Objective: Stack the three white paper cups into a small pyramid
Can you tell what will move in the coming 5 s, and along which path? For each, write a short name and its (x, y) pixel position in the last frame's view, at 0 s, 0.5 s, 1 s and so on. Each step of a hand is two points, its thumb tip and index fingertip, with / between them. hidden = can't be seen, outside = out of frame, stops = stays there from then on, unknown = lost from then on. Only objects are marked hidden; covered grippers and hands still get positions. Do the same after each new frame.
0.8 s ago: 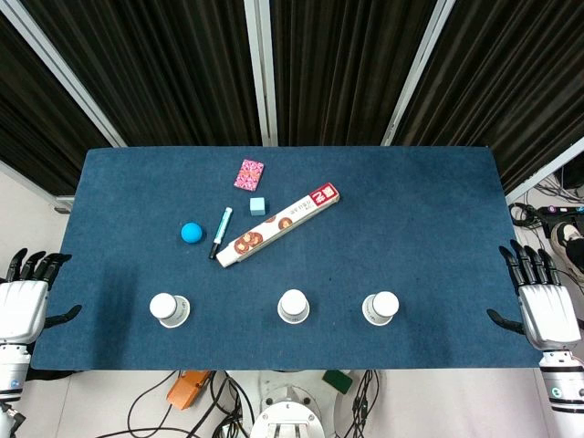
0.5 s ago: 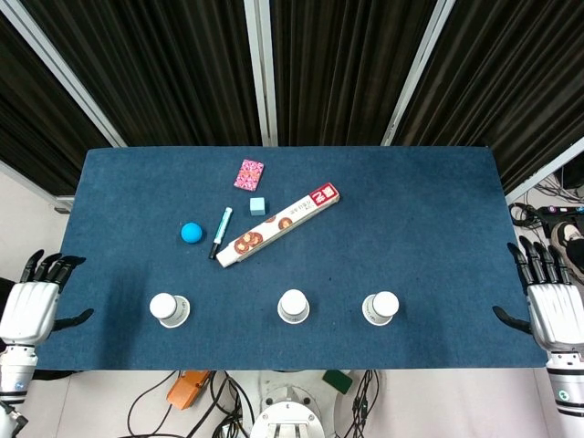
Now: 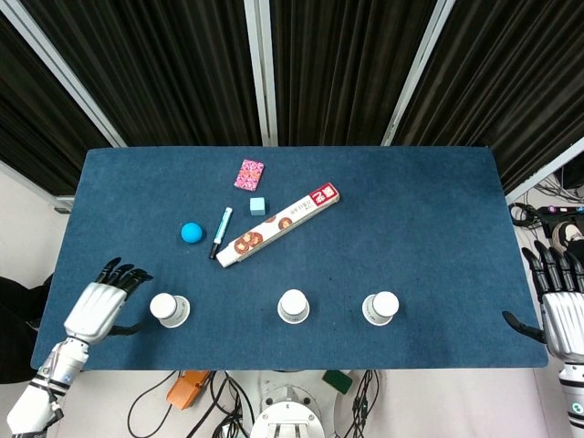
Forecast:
white paper cup: (170, 309) (170, 309) (170, 309) (193, 305) (231, 304) (259, 304) (266, 305) stops
white paper cup: (381, 308) (381, 308) (381, 308) (381, 308) (381, 308) (381, 308) (381, 308) (381, 308) (381, 308) (380, 307) (368, 303)
left robot hand: (143, 326)/(152, 277) (152, 326)/(162, 283) (161, 323)/(172, 289) (181, 318)/(195, 287) (220, 315)/(238, 285) (248, 313)/(268, 285) (256, 314)/(275, 284) (244, 317)/(272, 279) (212, 310)/(233, 269) (182, 303)/(193, 261) (174, 303)/(184, 260)
right robot hand: (503, 312)/(522, 248) (502, 313)/(521, 249) (502, 314)/(521, 249) (501, 314)/(520, 250) (503, 314)/(523, 251) (506, 316)/(527, 252) (505, 315)/(527, 252) (488, 319)/(499, 255) (437, 320)/(430, 269) (390, 319)/(369, 284) (379, 314)/(362, 285)

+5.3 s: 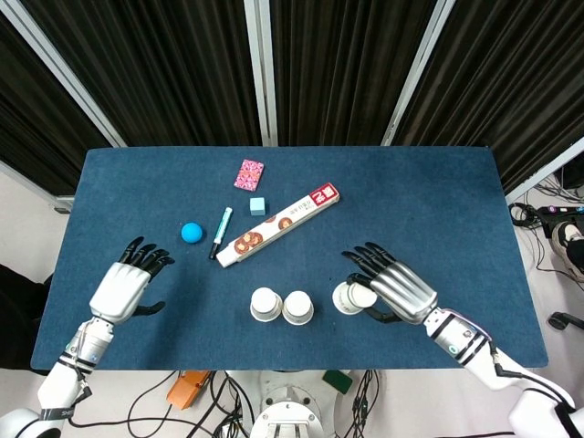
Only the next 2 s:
white paper cup: (353, 297) (297, 301) (278, 300) stops
left robot hand: (164, 304)/(174, 261) (155, 303)/(163, 261) (153, 303)/(159, 260) (144, 300)/(147, 257) (124, 294)/(123, 250)
right robot hand: (365, 309)/(348, 279) (311, 310)/(286, 283) (289, 308)/(263, 283) (309, 298)/(283, 268) (365, 274)/(344, 227)

